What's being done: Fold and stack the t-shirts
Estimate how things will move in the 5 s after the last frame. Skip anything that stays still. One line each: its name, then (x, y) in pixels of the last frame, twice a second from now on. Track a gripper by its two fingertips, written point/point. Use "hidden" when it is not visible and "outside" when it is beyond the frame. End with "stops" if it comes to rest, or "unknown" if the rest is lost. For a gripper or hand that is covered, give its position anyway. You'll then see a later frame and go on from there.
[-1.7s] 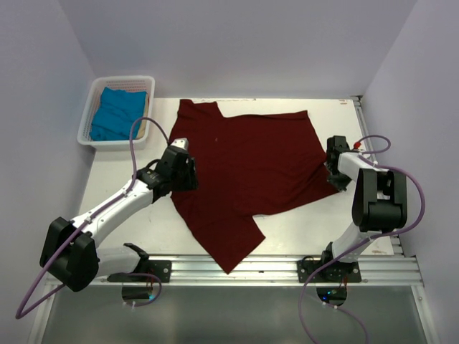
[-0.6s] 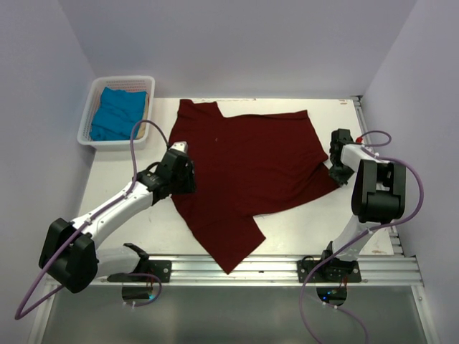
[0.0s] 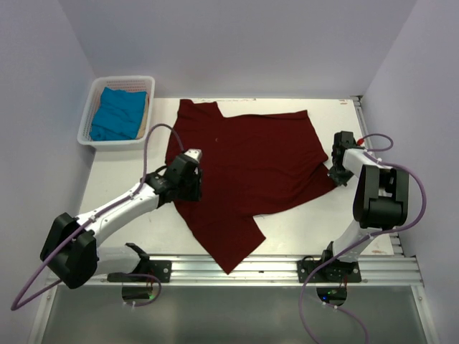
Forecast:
dark red t-shirt: (242, 172) (242, 172) (242, 172) (242, 172) (242, 172) (242, 172) (242, 172) (242, 172) (241, 169) (242, 162) (242, 158)
robot's left gripper: (193, 195)/(201, 196) (214, 226)/(224, 234) (219, 260)/(226, 279) (227, 259)/(232, 278) (230, 255)/(235, 269) (236, 251)/(241, 265) (225, 258)/(229, 271) (227, 269)/(227, 269) (226, 239)/(226, 239) (193, 198)/(193, 198) (177, 186)/(177, 186)
robot's right gripper: (338, 185)/(338, 185) (335, 183)/(335, 183) (333, 181)/(333, 181) (333, 180)/(333, 180) (332, 179)/(332, 179) (331, 178)/(331, 178) (331, 177)/(331, 177) (331, 177)/(331, 177) (330, 179)/(330, 179) (337, 180)/(337, 180) (348, 173)/(348, 173)

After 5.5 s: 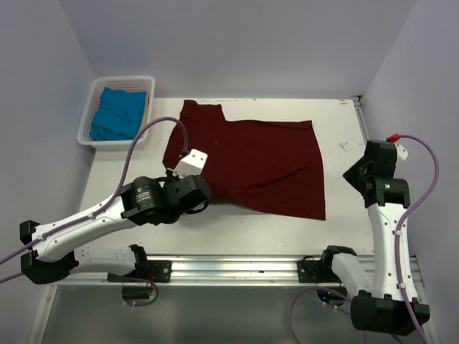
robot's left gripper: (180, 190)/(180, 190) (189, 192)/(189, 192) (187, 194)/(187, 194) (186, 193)/(186, 193) (185, 194)/(185, 194) (186, 194)/(186, 194) (187, 198)/(187, 198) (189, 201)/(189, 201) (181, 182)/(181, 182) (181, 171)/(181, 171) (180, 166)/(180, 166)
robot's right gripper: (351, 175)/(351, 175) (327, 201)/(333, 206) (321, 201)/(325, 205) (324, 203)/(329, 208) (318, 216)/(324, 222) (321, 218)/(323, 219) (326, 212)/(326, 212) (332, 197)/(332, 197) (331, 182)/(331, 182) (327, 173)/(327, 173) (324, 164)/(324, 164)

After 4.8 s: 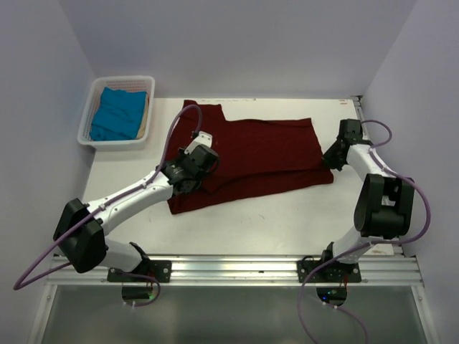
dark red t-shirt: (242, 156) (242, 154) (242, 154) (242, 154) (242, 155) (243, 157) (244, 159) (246, 165) (240, 168) stops
robot's left gripper: (180, 167)/(180, 167) (180, 166)/(180, 166) (180, 164)/(180, 164) (171, 150)/(196, 155) (207, 174)/(207, 174) (209, 187)/(209, 187) (207, 193)/(207, 193) (190, 203)/(190, 203) (184, 205)/(184, 205) (191, 175)/(191, 175) (192, 145)/(192, 145)
robot's right gripper: (325, 164)/(325, 164) (321, 164)/(321, 164) (320, 160)/(321, 160) (312, 151)/(321, 159) (316, 153)/(316, 153) (315, 174)/(315, 174) (320, 181)/(320, 181) (320, 193)/(320, 193) (311, 208)/(311, 208) (310, 167)/(310, 167) (305, 152)/(305, 152)

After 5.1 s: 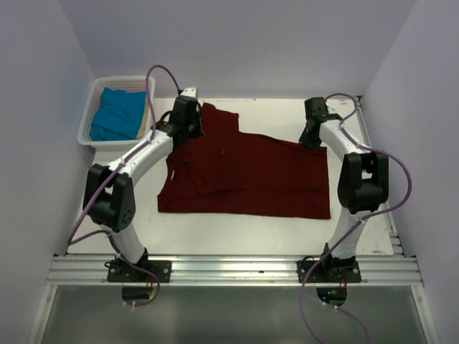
dark red t-shirt: (240, 171) (240, 171) (240, 171) (240, 171) (241, 169) (243, 167) (247, 164) stops
robot's left gripper: (199, 130)/(199, 130) (210, 151)/(210, 151) (209, 160)/(209, 160) (209, 164)/(209, 164) (214, 171)/(214, 171) (214, 172)/(214, 172) (214, 174)/(214, 174) (215, 175)/(215, 175) (214, 179)/(214, 179) (213, 181)/(213, 181) (213, 187)/(213, 187)
robot's right gripper: (308, 148)/(308, 148) (327, 153)/(327, 153) (323, 158)/(324, 159) (322, 156)/(323, 157) (321, 149)/(322, 150) (321, 144)/(322, 144) (319, 133)/(321, 135) (314, 124)/(322, 129) (313, 117)/(324, 125) (320, 107)/(330, 113) (313, 126)/(324, 131)

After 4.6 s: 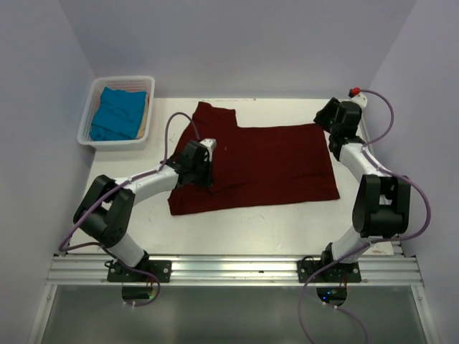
robot's left gripper: (213, 183)/(213, 183) (211, 189)/(212, 189) (207, 190)/(214, 191) (213, 190)/(213, 190) (219, 182)/(219, 182) (215, 183)/(220, 183) (216, 185)/(220, 185) (217, 189)/(220, 189) (220, 186)/(220, 186) (225, 172)/(225, 172) (217, 180)/(223, 180)
robot's right gripper: (318, 113)/(328, 119) (313, 126)/(325, 131) (312, 127)/(323, 132) (310, 127)/(321, 132) (308, 129)/(319, 133) stops

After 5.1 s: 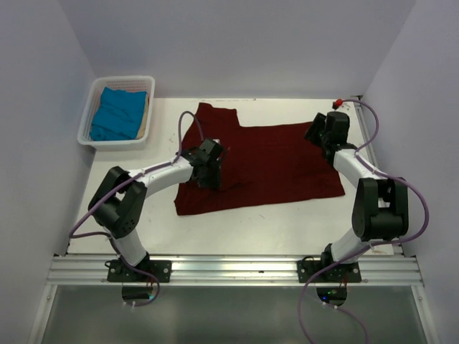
robot's left gripper: (213, 186)/(219, 186) (214, 185)/(219, 185) (216, 186)/(220, 185) (218, 187)/(220, 187) (218, 189)/(223, 189) (222, 191)/(222, 191) (224, 184)/(224, 184) (230, 172)/(230, 172) (234, 164)/(234, 164) (236, 156)/(236, 156) (229, 161)/(243, 169)

